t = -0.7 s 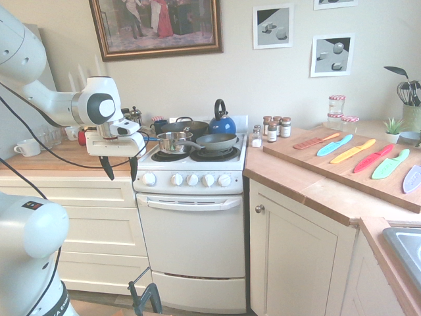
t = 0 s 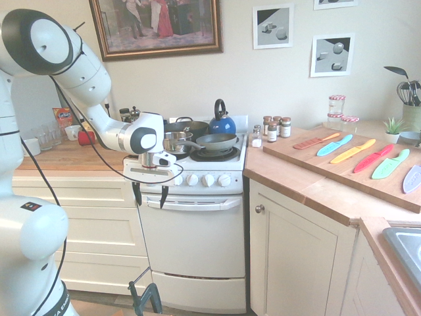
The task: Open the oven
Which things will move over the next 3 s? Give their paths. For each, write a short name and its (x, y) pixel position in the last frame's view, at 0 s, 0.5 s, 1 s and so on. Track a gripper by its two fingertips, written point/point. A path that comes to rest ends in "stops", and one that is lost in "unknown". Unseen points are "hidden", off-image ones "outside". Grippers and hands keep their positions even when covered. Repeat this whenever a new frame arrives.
white oven door: (193, 235) (193, 235) (193, 235) (193, 235) (193, 236) (191, 239) (189, 249)
robot gripper: (140, 205)/(161, 208) (164, 202)/(184, 198) (171, 209)/(190, 202) (175, 207)/(192, 199) (178, 216)/(196, 208) (184, 230)/(203, 219) (174, 270)/(198, 263)

